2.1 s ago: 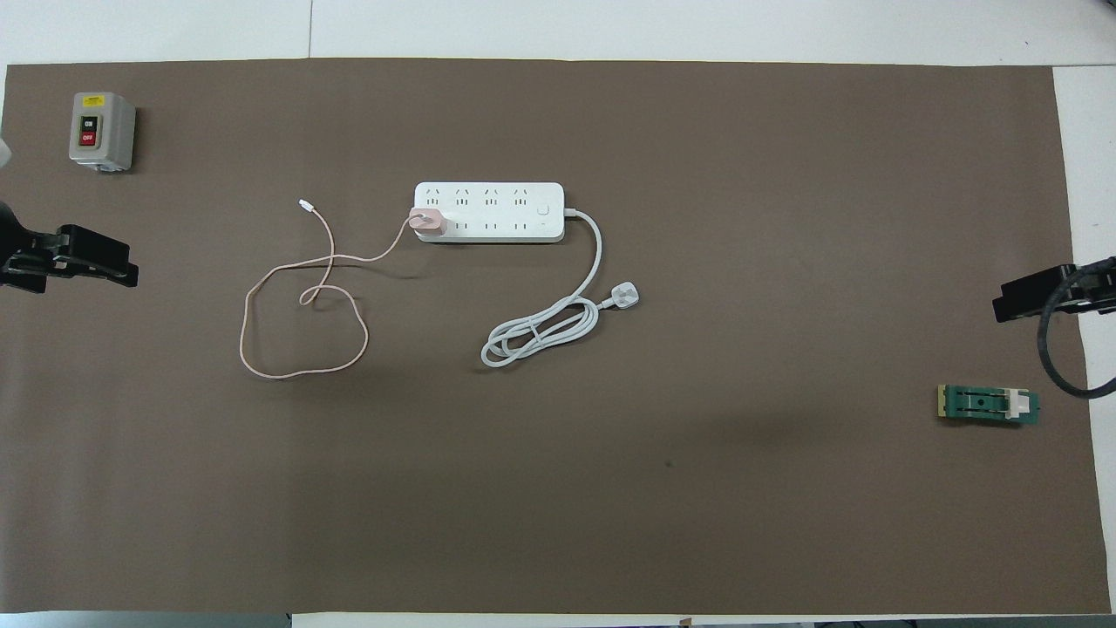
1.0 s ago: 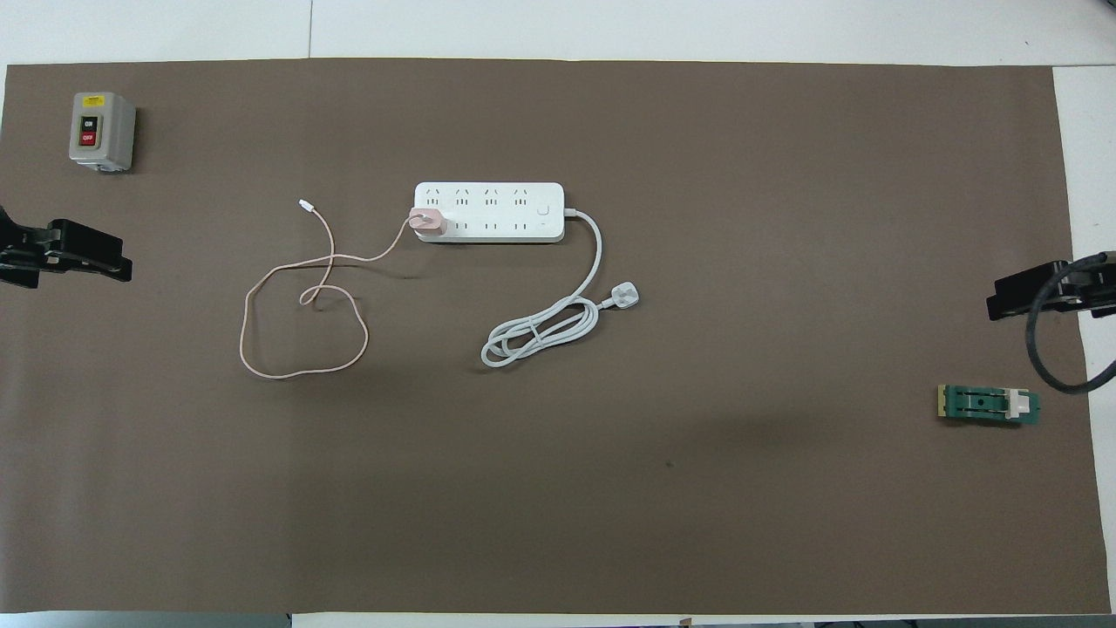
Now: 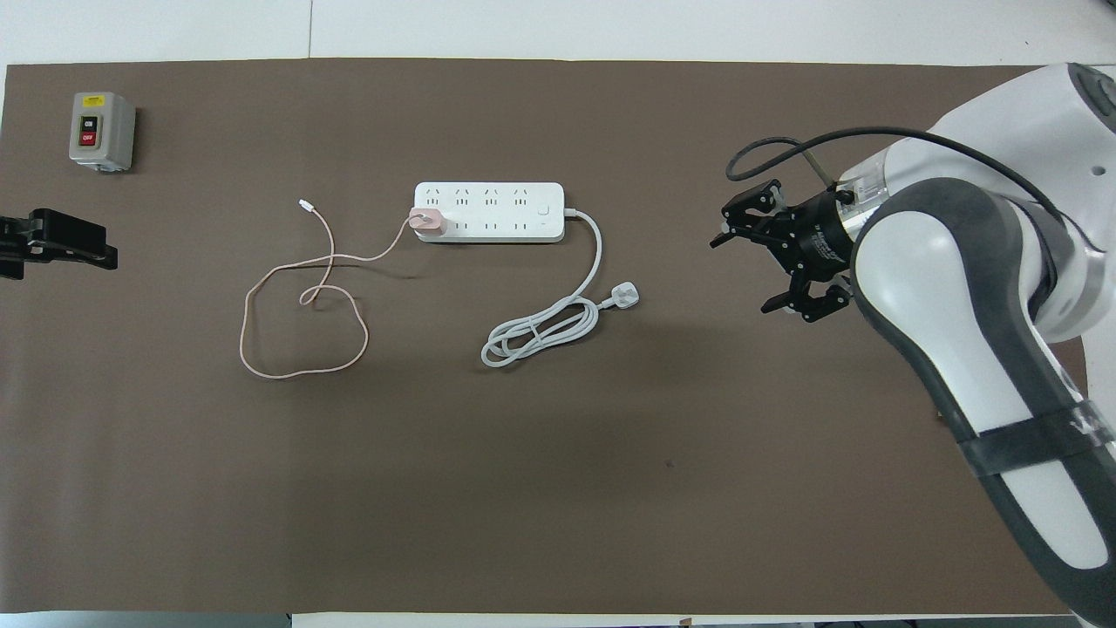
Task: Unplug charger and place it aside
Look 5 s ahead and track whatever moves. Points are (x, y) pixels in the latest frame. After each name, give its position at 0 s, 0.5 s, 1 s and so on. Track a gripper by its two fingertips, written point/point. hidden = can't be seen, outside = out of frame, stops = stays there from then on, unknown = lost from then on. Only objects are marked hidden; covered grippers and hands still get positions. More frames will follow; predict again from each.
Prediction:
robot's left gripper: (106, 258)/(17, 268) (122, 251)/(36, 275) (244, 229)/(187, 290) (339, 202)/(324, 269) (366, 193)/(368, 260) (406, 194)/(410, 259) (420, 194)/(424, 258) (427, 195)/(431, 257) (427, 194)/(431, 255) (426, 193)/(430, 253) (429, 190)/(433, 246)
robot's right gripper: (769, 303)/(721, 245) (681, 288)/(649, 223) (593, 252)/(578, 186) (557, 232)/(550, 170) (545, 233)/(538, 174) (534, 246)/(526, 188) (528, 249)/(517, 192) (536, 237)/(522, 179) (536, 236)/(522, 177) (534, 238)/(527, 181) (535, 239)/(528, 185)

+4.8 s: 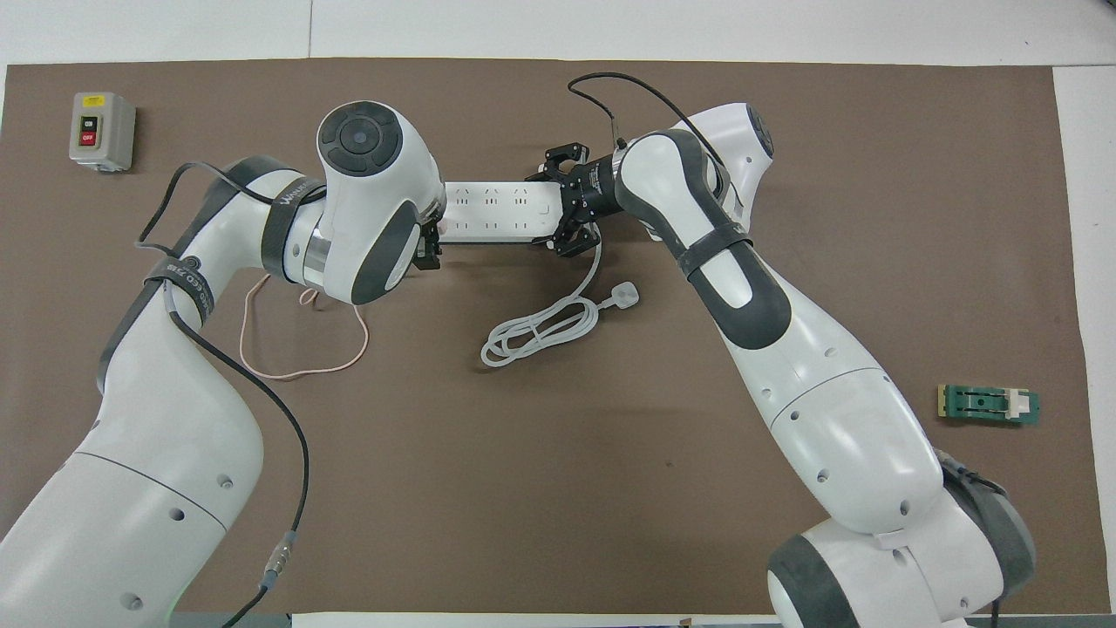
pink charger: hidden hidden hidden hidden (394, 206) (378, 204) (293, 262) (227, 316) (242, 344) (249, 344) (255, 344)
coiled white power cord: (561, 314) (561, 314) (561, 314) (561, 314) (561, 314) (561, 314) (561, 314) (561, 314) (564, 313) (579, 307) (615, 297)
robot's left gripper: (429, 189)/(433, 248) (430, 197)/(433, 239) (431, 213)/(432, 233) (431, 213)/(432, 233) (409, 200)/(408, 220) (385, 194)/(379, 215) (308, 260)/(291, 275) (231, 318)/(210, 330) (224, 313)/(165, 344) (170, 291)/(102, 327) (120, 294)/(37, 316)
robot's right gripper: (535, 240)/(529, 185) (535, 239)/(528, 185) (534, 239)/(528, 185) (534, 239)/(528, 185) (534, 239)/(528, 185) (534, 239)/(528, 184) (533, 239)/(528, 183) (535, 238)/(530, 182) (540, 239)/(536, 182) (573, 239)/(564, 182) (623, 245)/(606, 188)

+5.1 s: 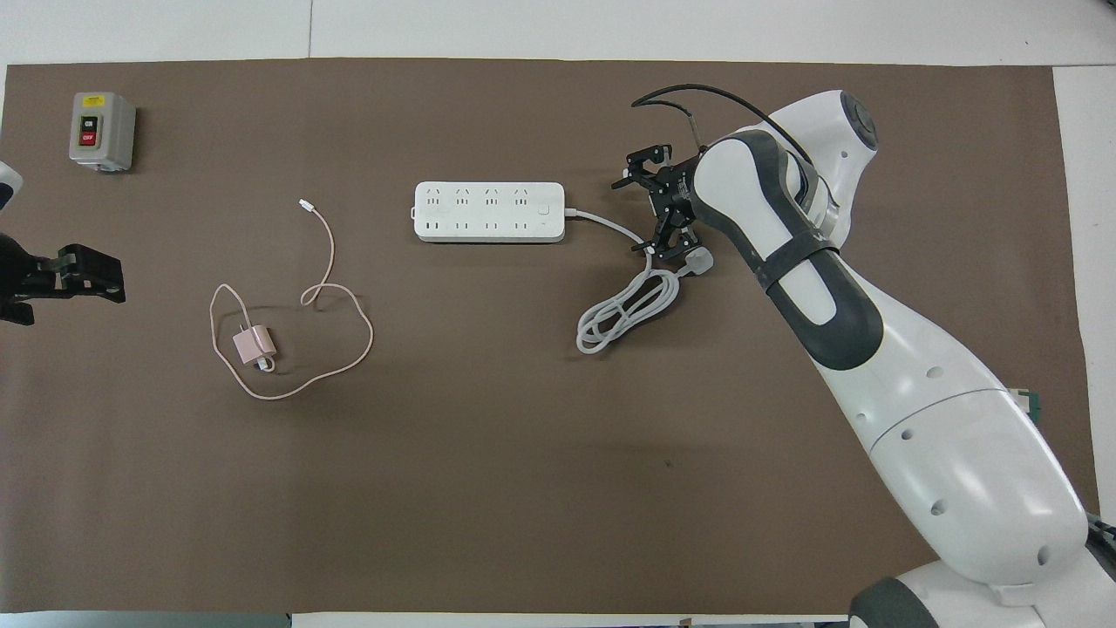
coiled white power cord: (636, 293) (673, 286) stops
robot's left gripper: (111, 292)/(24, 314) (134, 275)/(42, 289) (157, 250)/(69, 262) (161, 265)/(73, 277) (149, 284)/(58, 286) (145, 282)/(51, 281) (146, 283)/(52, 282) (154, 301)/(61, 299) stops
robot's right gripper: (638, 244)/(619, 188) (680, 240)/(658, 181) (724, 239)/(687, 182) (811, 239)/(753, 196) (945, 219)/(869, 208) (1052, 243)/(960, 254) outside/(1046, 302) outside/(1022, 296) stops

